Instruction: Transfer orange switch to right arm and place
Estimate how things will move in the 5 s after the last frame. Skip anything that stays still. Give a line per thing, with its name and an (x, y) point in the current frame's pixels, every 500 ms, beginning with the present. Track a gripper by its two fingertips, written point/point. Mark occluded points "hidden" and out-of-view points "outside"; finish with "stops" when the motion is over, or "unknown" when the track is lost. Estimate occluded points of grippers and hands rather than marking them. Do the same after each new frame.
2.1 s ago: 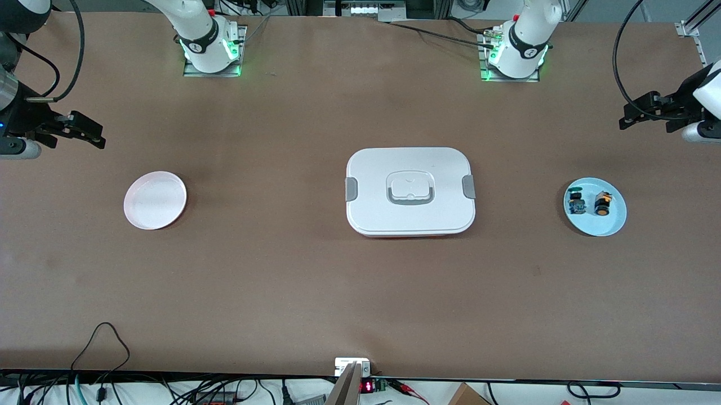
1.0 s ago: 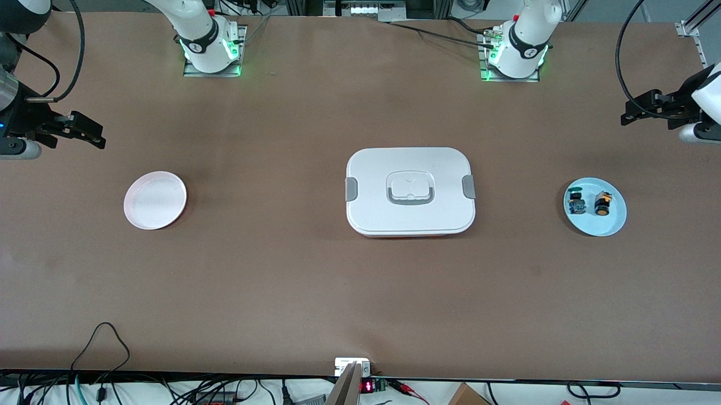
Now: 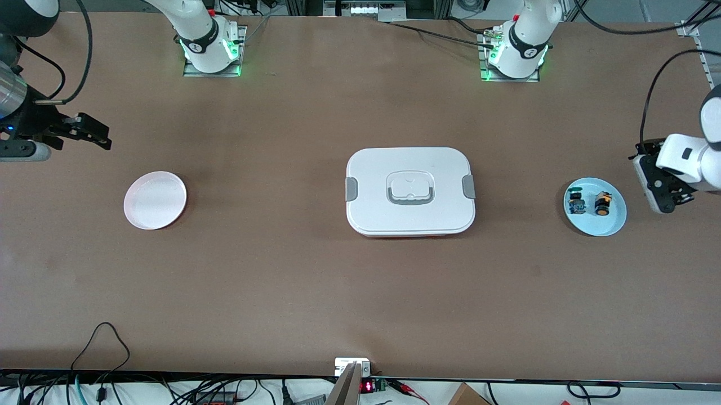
orange and black switch: (603, 204) (603, 204) (603, 204) (603, 204) (603, 204) (603, 204) (603, 204) (603, 204) (604, 206) (610, 210) (554, 198)
robot's left gripper: (633, 159)/(647, 193) (631, 178)/(630, 210) (629, 185)/(623, 214) (620, 192)/(614, 220) (614, 193)/(610, 218) (608, 194)/(604, 219) (609, 194)/(605, 219) (604, 197)/(600, 218) (605, 200)/(601, 218) (611, 202)/(608, 223) (559, 186)/(556, 210)
robot's right gripper: (64, 147)/(107, 147) (70, 148)/(115, 147) (59, 147)/(105, 147) (59, 147)/(105, 147) (65, 151)/(110, 151) (66, 154)/(110, 154) (42, 151)/(87, 154) (48, 153)/(94, 154) stops

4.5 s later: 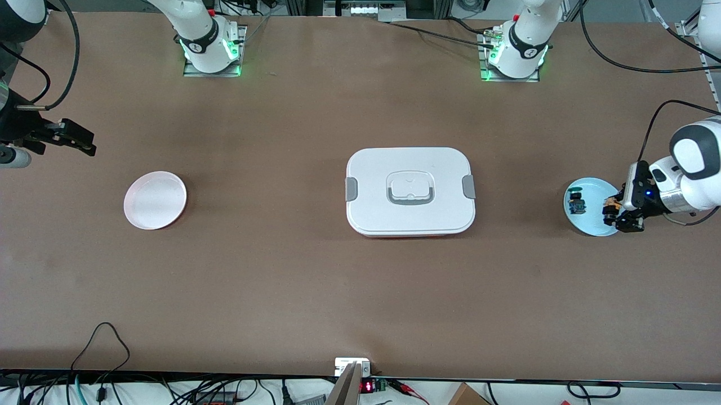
orange and black switch: (611, 210) (551, 198) (489, 185) (403, 171) (304, 157) (256, 147) (247, 143) stops
robot's left gripper: (611, 202)/(607, 223) (556, 185)/(552, 210) (488, 170)/(482, 197) (398, 156)/(390, 187) (297, 139)/(293, 173) (246, 127)/(249, 162) (239, 126)/(243, 160) stops
robot's right gripper: (45, 151)/(91, 153) (49, 149)/(94, 150) (52, 152)/(96, 154) (72, 152)/(113, 152) (132, 150)/(159, 144) (180, 147)/(185, 138) (209, 146)/(199, 144) (223, 143)/(211, 143) (247, 138)/(237, 139) (253, 137)/(243, 136) (255, 137)/(248, 137)

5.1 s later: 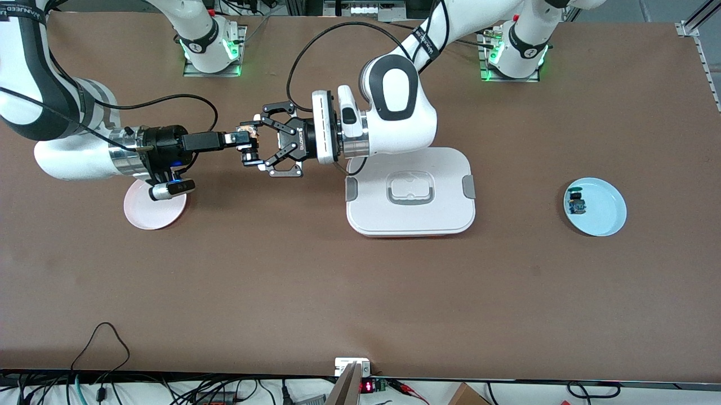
orange and black switch: (247, 144) (247, 144) (247, 144) (243, 145) (232, 148) (216, 150) (200, 148) (178, 157) (153, 174) (143, 185) (146, 191)
robot's left gripper: (240, 128)/(244, 163) (240, 128)/(244, 163) (241, 126)/(246, 166) (247, 127)/(253, 175) (339, 164)/(336, 215) (462, 183)/(453, 226) (552, 201)/(549, 242) (606, 210)/(609, 249) (646, 194)/(656, 238) (662, 138)/(706, 171) (622, 133)/(669, 140)
robot's right gripper: (254, 137)/(249, 136) (253, 136)/(249, 136) (253, 136)/(249, 135) (250, 137)/(245, 136) (241, 138)/(236, 137) (222, 143)/(219, 141) (204, 142)/(206, 139) (171, 156)/(177, 149) (137, 175)/(144, 165) (136, 189)/(141, 179) (135, 197)/(139, 186)

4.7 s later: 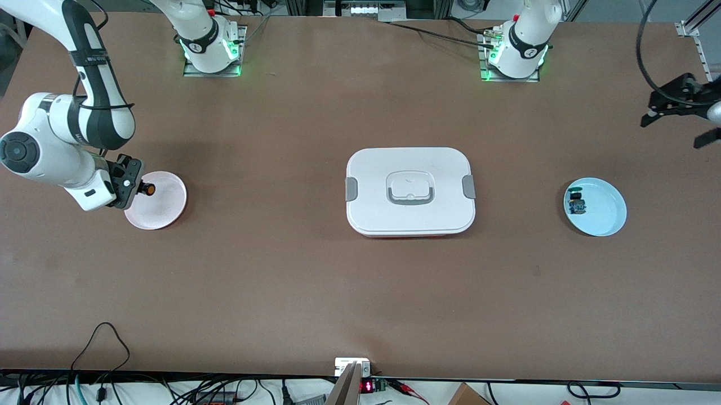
orange and black switch: (143, 188) (148, 193) (154, 198) stops
robot's left gripper: (645, 124)/(694, 145) (610, 148)/(654, 153) (604, 149)/(647, 151) stops
robot's right gripper: (133, 192)/(138, 182) (136, 199)/(140, 189) (141, 207)/(145, 197) (149, 204)/(152, 194) (147, 207)/(152, 193) (124, 216)/(138, 188) (111, 207)/(136, 181) (121, 191)/(154, 183) (100, 170)/(137, 168) (50, 157)/(93, 157) (42, 140)/(85, 146)

